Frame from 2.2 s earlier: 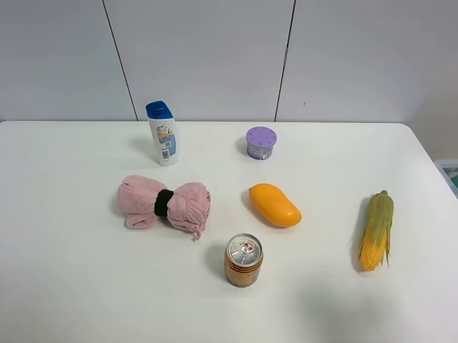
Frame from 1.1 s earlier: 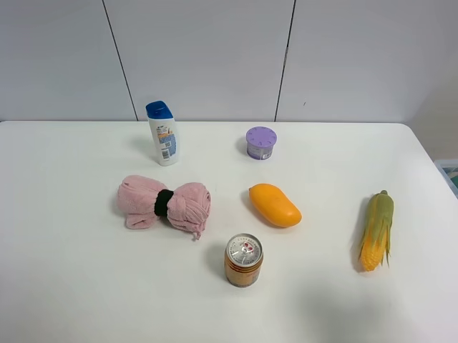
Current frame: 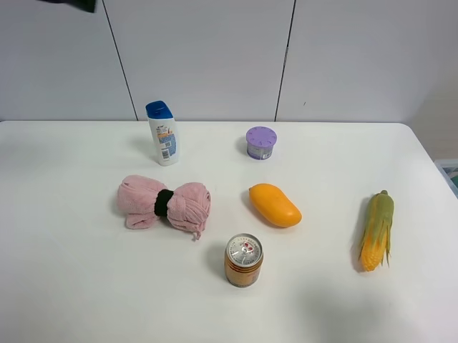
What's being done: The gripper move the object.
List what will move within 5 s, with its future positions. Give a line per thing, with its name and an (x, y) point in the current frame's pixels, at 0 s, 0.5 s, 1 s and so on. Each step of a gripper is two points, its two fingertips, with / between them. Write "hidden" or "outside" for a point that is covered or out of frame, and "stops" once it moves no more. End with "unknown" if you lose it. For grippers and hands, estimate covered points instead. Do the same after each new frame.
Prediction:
small container with purple lid: (261, 143) (261, 143) (261, 143) (261, 143) (261, 143) (261, 143) (261, 143) (258, 128) (251, 75) (241, 21) (111, 5)
black robot gripper: outside outside (279, 109)/(285, 89) (279, 130)/(283, 115) (277, 142)/(281, 129) (277, 148)/(281, 136) (277, 151)/(279, 139) (277, 136)/(272, 123) (276, 79)/(261, 64) (271, 21)/(246, 6) outside

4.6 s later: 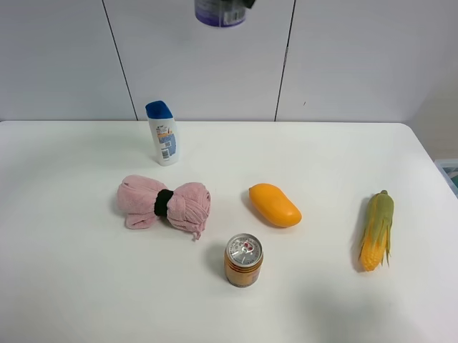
small container with purple lid: (220, 4) (84, 5) (66, 99) (78, 119) (90, 139) (100, 150) (107, 152) stops
black robot gripper: (251, 4)/(223, 0) outside (87, 109)/(84, 95) (99, 128)/(96, 116) (111, 148)/(107, 136) (120, 158)/(116, 146) (125, 160)/(121, 149) (125, 157)/(121, 145) (120, 139)/(114, 129) outside outside

